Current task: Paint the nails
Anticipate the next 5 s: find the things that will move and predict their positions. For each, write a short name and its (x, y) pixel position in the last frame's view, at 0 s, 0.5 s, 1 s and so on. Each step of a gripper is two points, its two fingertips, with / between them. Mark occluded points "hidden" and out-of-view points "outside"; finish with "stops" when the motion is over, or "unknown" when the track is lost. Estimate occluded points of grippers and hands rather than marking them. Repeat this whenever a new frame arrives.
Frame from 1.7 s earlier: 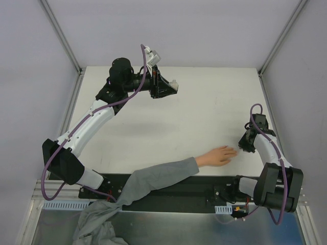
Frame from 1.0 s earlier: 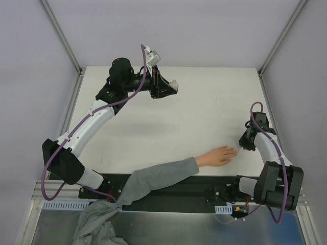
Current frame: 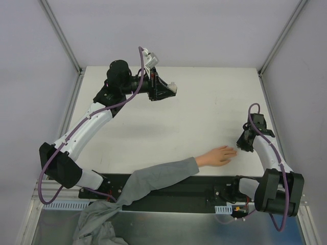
clear nail polish bottle: (172, 88) (167, 92) (167, 116) (164, 136) (166, 140) (166, 141) (166, 141) (166, 141) (166, 141) (165, 140) (164, 139)
white brush cap: (238, 146) (242, 135) (222, 127) (193, 129) (176, 132) (169, 133) (168, 133) (167, 134) stops
robot's left gripper: (175, 90)/(176, 92) (171, 92)/(173, 94) (170, 124)/(172, 127) (168, 137)/(169, 141) (168, 140)/(169, 144) (169, 141)/(169, 145) (169, 141)/(169, 145) (169, 141)/(169, 145) (169, 141)/(169, 145) (167, 142)/(168, 146) (168, 135)/(169, 138)
robot's right gripper: (240, 147)/(241, 148) (249, 134)/(250, 135) (221, 124)/(222, 124) (190, 125)/(192, 124) (174, 126)/(175, 126) (169, 129)/(170, 128) (168, 129)/(169, 128) (168, 130)/(169, 129) (168, 132)/(169, 131) (165, 138)/(166, 136) (161, 133)/(174, 127)

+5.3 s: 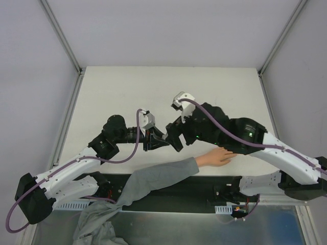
clear nail polish bottle: (166, 138) (166, 147) (167, 151) (165, 145) (164, 148) (163, 151) (162, 146) hidden (163, 148) (163, 150) (161, 142)
white brush cap: (166, 135) (168, 142) (169, 145) (166, 140) (166, 143) (166, 147) (164, 142) hidden (163, 143) (163, 145) (161, 137)
robot's left gripper: (169, 139)/(170, 142) (170, 152)/(169, 156) (170, 152)/(169, 156) (166, 138)/(167, 142) (165, 133)/(166, 137) (168, 152)/(166, 157) (168, 151)/(167, 156) (162, 130)/(164, 134) (166, 144)/(165, 149) (167, 152)/(166, 156) (163, 128)/(164, 132)
robot's right gripper: (167, 138)/(182, 123) (169, 149)/(170, 134) (167, 149)/(167, 141) (164, 135)/(165, 134) (160, 131)/(177, 121) (170, 150)/(171, 134) (164, 148)/(164, 147) (158, 127)/(163, 125) (174, 147)/(181, 128) (161, 150)/(161, 142) (159, 124)/(161, 123)

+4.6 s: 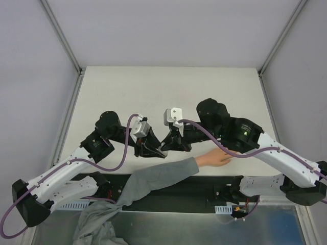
clear nail polish bottle: (163, 151) (161, 139) (161, 141) (162, 151) (161, 152) hidden (161, 148) (161, 150) hidden (157, 128) (155, 148)
white brush cap: (163, 145) (160, 134) (161, 136) (162, 144) (161, 145) hidden (163, 141) (162, 142) hidden (156, 124) (154, 143)
robot's left gripper: (167, 150)/(166, 154) (162, 126)/(164, 130) (165, 143)/(165, 147) (165, 152)/(164, 157) (165, 151)/(164, 155) (162, 127)/(163, 131) (165, 142)/(165, 146) (165, 150)/(163, 154) (163, 125)/(164, 128) (159, 128)/(160, 132) (158, 154)/(157, 158)
robot's right gripper: (161, 147)/(161, 145) (159, 121)/(161, 120) (171, 139)/(179, 122) (163, 152)/(162, 139) (159, 146)/(158, 145) (158, 121)/(161, 120) (169, 139)/(175, 123) (160, 145)/(159, 143) (160, 120)/(162, 119) (165, 125)/(175, 115) (160, 149)/(159, 136)

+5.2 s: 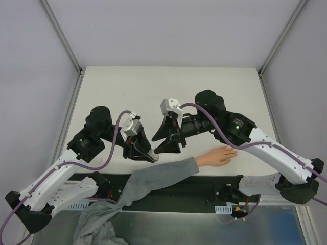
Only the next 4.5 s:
clear nail polish bottle: (154, 155) (158, 140) hidden hidden (156, 151) (157, 149) (157, 136) (154, 135) (152, 148) (155, 148)
white brush cap: (153, 150) (157, 134) hidden hidden (155, 144) (155, 141) (156, 129) (153, 131) (151, 141) (153, 139)
robot's left gripper: (158, 156)/(156, 160) (161, 145)/(160, 149) (162, 123)/(164, 126) (160, 144)/(160, 148) (158, 154)/(156, 158) (161, 149)/(159, 153) (159, 120)/(161, 124) (157, 134)/(158, 138) (157, 149)/(155, 153) (159, 147)/(157, 151)
robot's right gripper: (154, 151)/(152, 140) (154, 142)/(154, 140) (157, 117)/(163, 114) (166, 139)/(172, 122) (154, 150)/(152, 138) (153, 144)/(152, 143) (157, 115)/(158, 114) (155, 135)/(162, 121) (156, 149)/(154, 136) (149, 143)/(148, 141)

